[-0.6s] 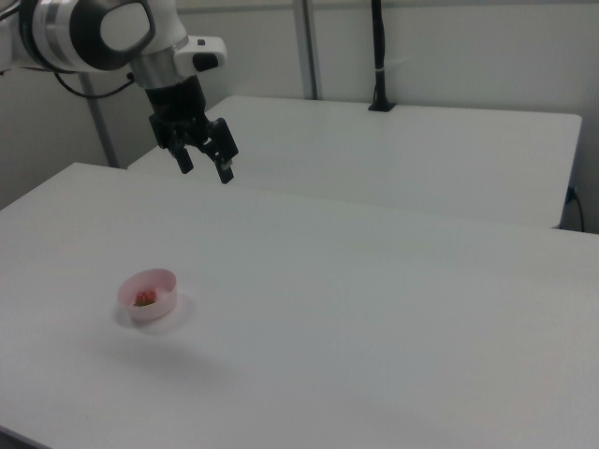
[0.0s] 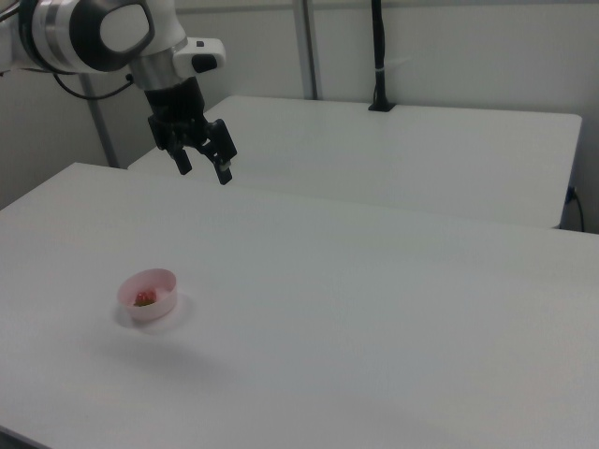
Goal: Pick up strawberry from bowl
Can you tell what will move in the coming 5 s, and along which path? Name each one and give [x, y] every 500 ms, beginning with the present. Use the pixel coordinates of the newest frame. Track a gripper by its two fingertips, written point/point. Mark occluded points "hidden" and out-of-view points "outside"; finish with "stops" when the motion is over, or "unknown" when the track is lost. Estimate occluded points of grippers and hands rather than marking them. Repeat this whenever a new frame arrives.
red strawberry: [145, 299] [145, 299] [145, 299] [145, 299] [145, 299] [145, 298] [146, 296] [147, 294] [154, 279] [167, 274] [191, 303]
gripper: [224, 182]/[188, 173] [220, 202]/[172, 203] [177, 226]/[129, 226] [159, 250]/[119, 244] [150, 280]/[117, 270] [155, 299]/[124, 289] [160, 309]/[137, 302] [157, 302]/[142, 298] [155, 281]/[140, 276] [183, 272]/[165, 269] [238, 317]/[218, 314]

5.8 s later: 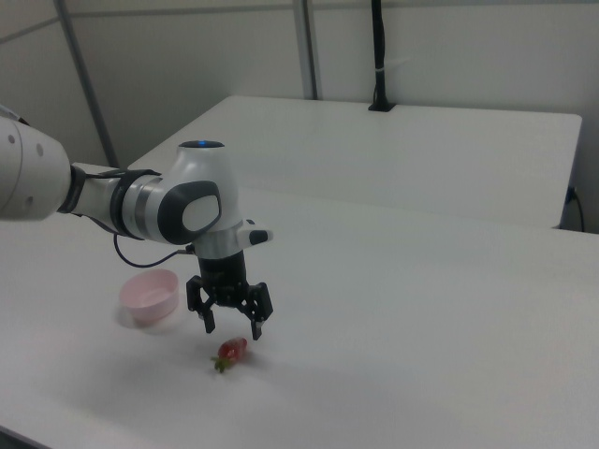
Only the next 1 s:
gripper: [255, 337]/[212, 331] [253, 280]/[214, 273] [225, 213]/[191, 206]

